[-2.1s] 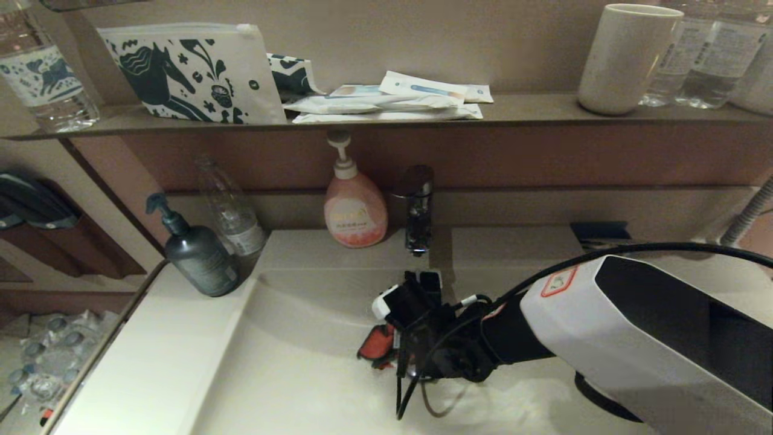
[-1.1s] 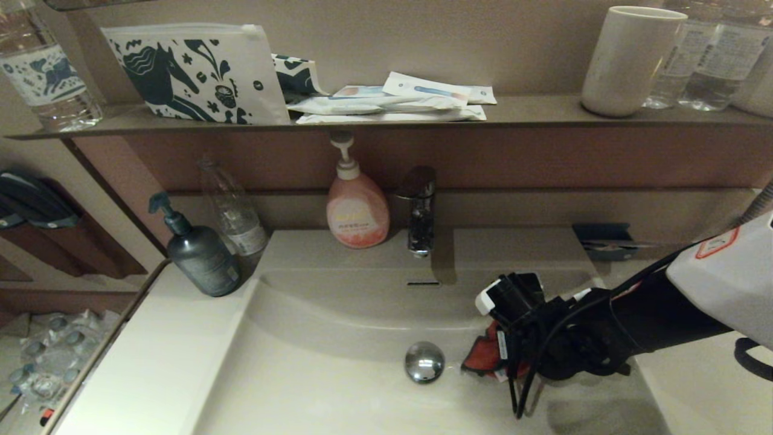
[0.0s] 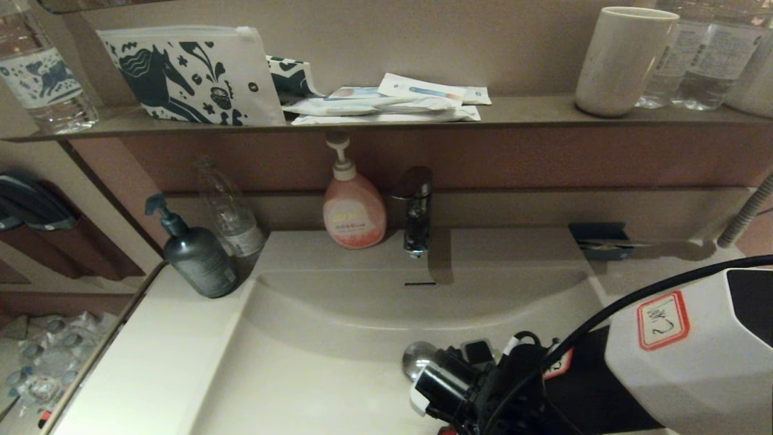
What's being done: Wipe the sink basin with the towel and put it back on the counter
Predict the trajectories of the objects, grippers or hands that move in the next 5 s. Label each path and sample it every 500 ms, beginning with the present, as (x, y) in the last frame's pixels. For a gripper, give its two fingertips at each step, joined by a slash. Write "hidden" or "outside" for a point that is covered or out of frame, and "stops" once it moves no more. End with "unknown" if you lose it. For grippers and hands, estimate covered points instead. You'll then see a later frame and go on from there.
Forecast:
red towel: (466, 433) (450, 425) (500, 410) (535, 364) (497, 290) (484, 264) (481, 256) (494, 252) (512, 253) (489, 254) (478, 251)
robot's right gripper: outside (449, 408)/(451, 408) (508, 390)/(510, 389) (549, 324)/(551, 324) (499, 246)/(501, 247) (457, 225)/(459, 225) (473, 229)/(474, 229) (527, 230)/(528, 230) (534, 228)/(536, 228) (482, 226)/(483, 226) (461, 223)/(462, 223)

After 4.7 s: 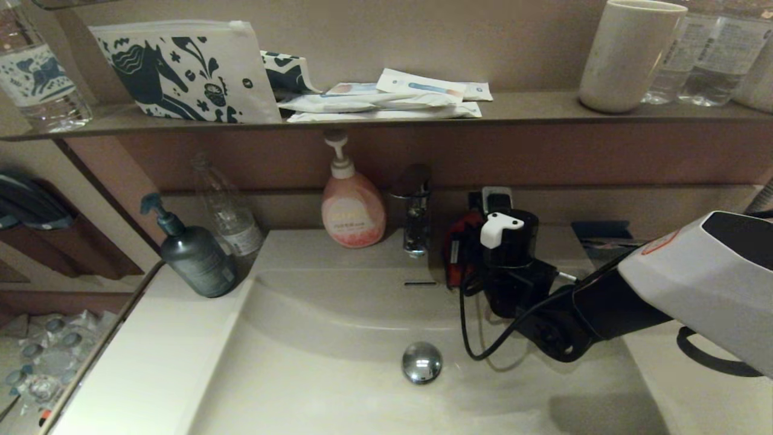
red towel: (475, 253) (482, 250) (513, 246) (489, 250) (467, 253) (462, 252) (504, 252) (538, 272) (577, 302) (607, 331) (619, 360)
robot's right gripper: (464, 222)/(466, 222) (479, 221)/(480, 221) (525, 215)/(527, 216) (493, 223)/(495, 223) (437, 236)/(439, 236) (467, 227)/(469, 227) (510, 230)/(512, 230) (544, 255)/(545, 255) (587, 278)/(589, 278) (626, 311)/(628, 311) (622, 334)/(624, 333)

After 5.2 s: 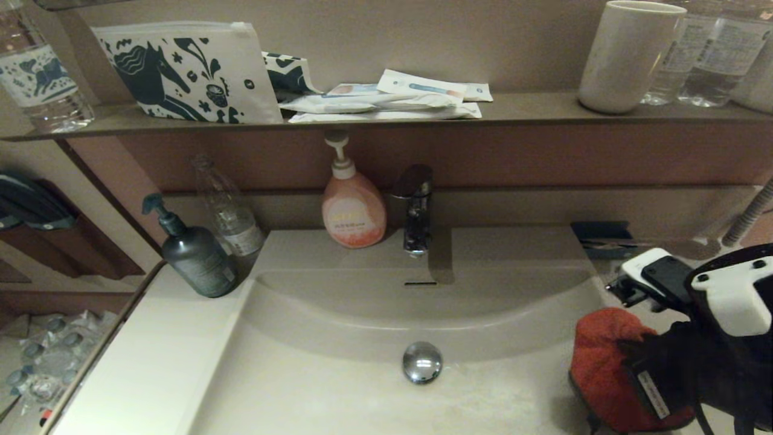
red towel: (623, 372) (613, 395) (610, 400) (609, 402) hidden hidden hidden (426, 431) (398, 430) (372, 427) (449, 429)
robot's right gripper: (616, 337)/(618, 336) (606, 376)/(608, 375) (602, 382)/(604, 380) (608, 386)/(609, 385) (593, 405)/(595, 404) (552, 416)/(553, 415) (513, 426)/(515, 425) (448, 424)/(450, 423) (389, 415)/(391, 415) (381, 418)/(382, 418) (470, 422)/(472, 421)

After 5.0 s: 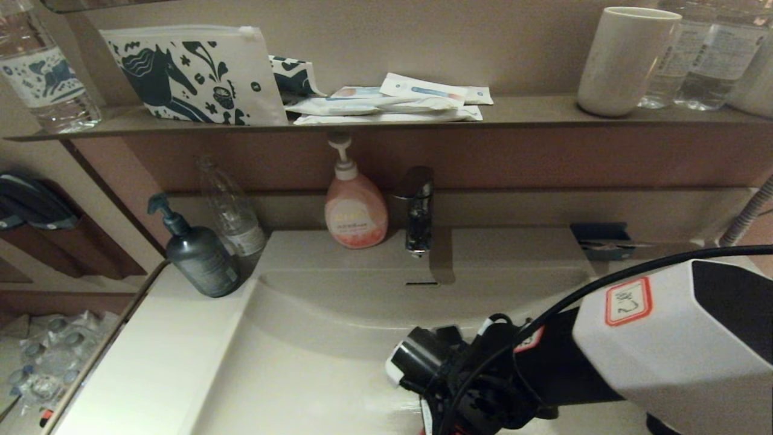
red towel: (449, 429) (513, 413) (509, 390) (500, 367) (493, 348) (502, 362) (529, 404) hidden hidden (369, 366) (394, 349)
robot's right gripper: (470, 422)/(472, 421) (535, 399)/(537, 399) (521, 349)/(523, 349) (499, 337)/(500, 337) (514, 347)/(515, 347) (520, 362)/(522, 362) (547, 402)/(549, 402) outside (384, 406)/(385, 406) (378, 354)/(379, 354) (414, 346)/(416, 346)

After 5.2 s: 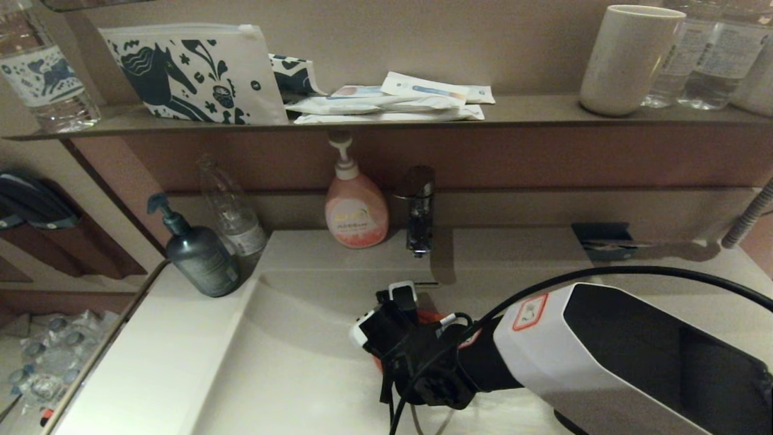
red towel: (405, 342) (453, 343) (502, 364) (570, 393) (692, 390) (766, 400) (762, 340) (737, 324) (709, 322) (704, 326) (704, 326)
robot's right gripper: (433, 347)/(434, 346) (488, 354)/(490, 353) (538, 366)/(539, 366) (596, 367)/(598, 367) (726, 351)/(729, 351) outside outside (752, 285)/(754, 285) (705, 282)/(731, 288) (735, 306)/outside outside

